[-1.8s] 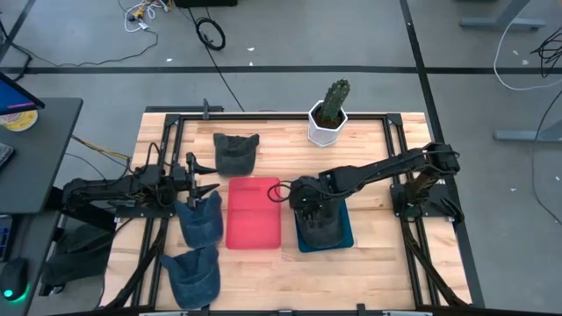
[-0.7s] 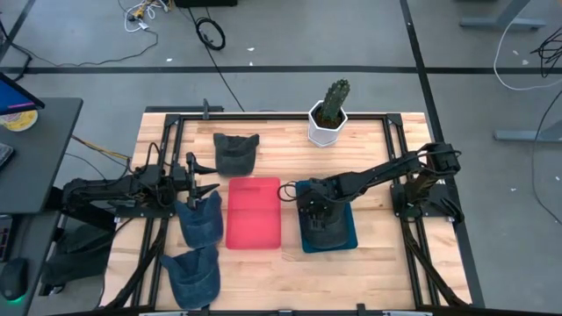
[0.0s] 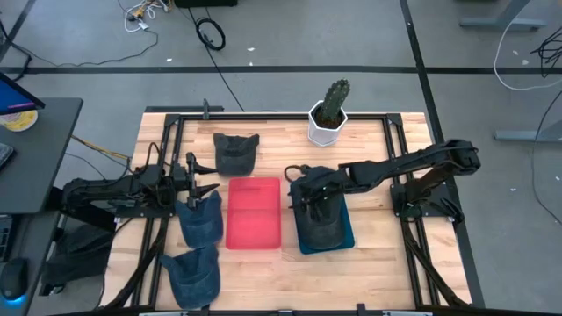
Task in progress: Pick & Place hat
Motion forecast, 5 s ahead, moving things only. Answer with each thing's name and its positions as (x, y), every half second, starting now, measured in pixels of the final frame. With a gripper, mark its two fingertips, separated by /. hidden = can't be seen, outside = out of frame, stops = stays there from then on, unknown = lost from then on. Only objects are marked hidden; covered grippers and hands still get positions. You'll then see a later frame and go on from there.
robot's left gripper: (218, 171)/(219, 184) (218, 171)/(219, 184) (219, 171)/(219, 184) (218, 171)/(219, 184) (218, 171)/(219, 184) (218, 171)/(219, 184) (218, 169)/(219, 182) (216, 165)/(218, 178) (208, 149)/(215, 160) (199, 139)/(207, 147) (199, 133)/(207, 140)
robot's right gripper: (289, 207)/(288, 195) (296, 192)/(293, 179) (324, 183)/(322, 171) (338, 181)/(338, 169) (347, 182)/(347, 169) (354, 179)/(354, 166) (349, 186)/(349, 174) stops

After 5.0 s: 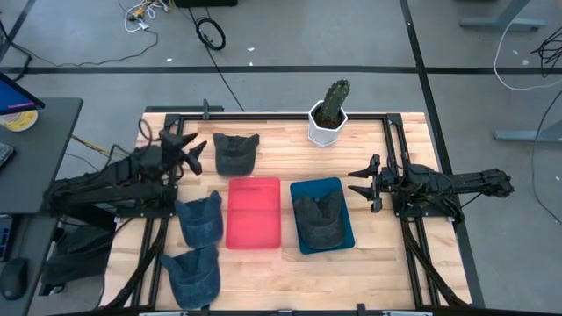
dark gray cap: (235, 154) (235, 154) (235, 154) (235, 154) (236, 154) (236, 152) (240, 142) (261, 138) (280, 157) (299, 186) (312, 203)
robot's left gripper: (199, 133)/(207, 140) (210, 117)/(221, 127) (226, 129)/(233, 139) (232, 146)/(236, 157) (233, 151)/(235, 157) (234, 154)/(234, 155) (240, 143)/(240, 143) (260, 135)/(260, 135) (274, 156)/(275, 156) (292, 190)/(292, 190) (302, 203)/(302, 203)

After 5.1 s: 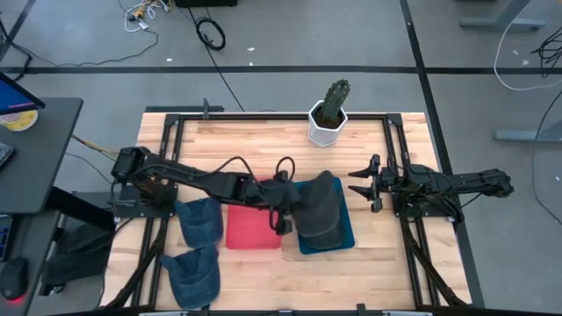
dark gray cap: (314, 206) (321, 211) (322, 214) stops
robot's left gripper: (305, 207)/(305, 207) (312, 211)/(312, 211) (314, 216)/(314, 216) (315, 217)/(315, 220) (317, 210)/(316, 222) (321, 226)/(320, 228) (319, 217)/(319, 218) (318, 213)/(318, 214) (303, 214)/(303, 224) (264, 228)/(263, 243) (226, 250)/(227, 265)

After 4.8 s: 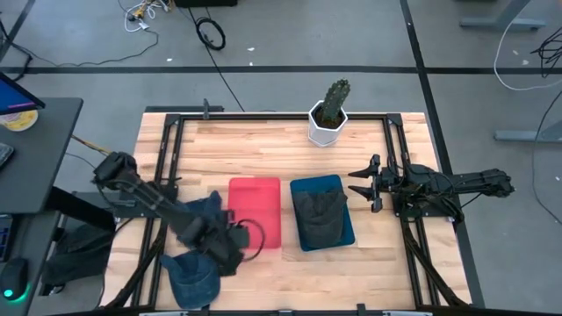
robot's left gripper: (239, 239)/(240, 254) (205, 260)/(208, 274) (190, 264)/(195, 277) (186, 263)/(192, 275) (184, 266)/(190, 278) (186, 269)/(192, 280) (187, 273)/(192, 284) (188, 273)/(194, 285) (188, 273)/(194, 284) (187, 275)/(192, 285) (181, 273)/(188, 288)

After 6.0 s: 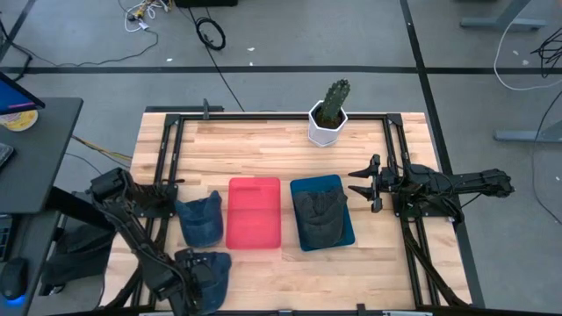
blue denim cap: (204, 282) (205, 284) (221, 274) (249, 232) (258, 210) (259, 206) (258, 206) (259, 210) (261, 215) stops
red tray: (254, 213) (254, 213) (254, 213) (257, 205) (258, 203) (258, 203) (258, 203) (259, 205) (261, 209) stops
robot's left gripper: (197, 276)/(199, 292) (200, 289)/(199, 291) (212, 284)/(212, 285) (247, 234)/(247, 235) (254, 214)/(254, 214) (255, 212)/(255, 213) (256, 210)/(256, 211) (260, 221)/(260, 224) (254, 216)/(254, 225) (245, 213)/(245, 225) (212, 206)/(215, 217)

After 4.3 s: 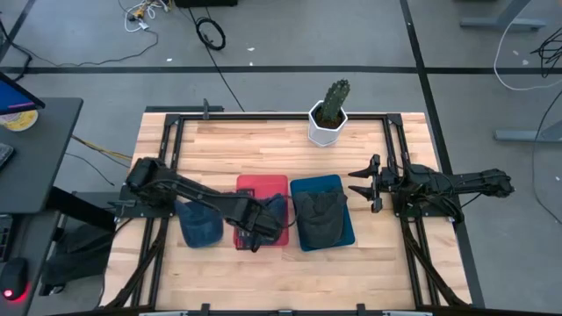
blue denim cap: (200, 220) (200, 220) (200, 220) (200, 220) (200, 220) (214, 211) (245, 207) (262, 212) (263, 217) stops
robot's left gripper: (250, 214)/(250, 226) (224, 206)/(226, 219) (201, 205)/(205, 218) (197, 212)/(201, 225) (200, 223)/(200, 223) (211, 213)/(211, 213) (241, 209)/(241, 209) (257, 213)/(257, 214) (262, 221)/(262, 221) (263, 218)/(263, 220) (260, 212)/(260, 221)

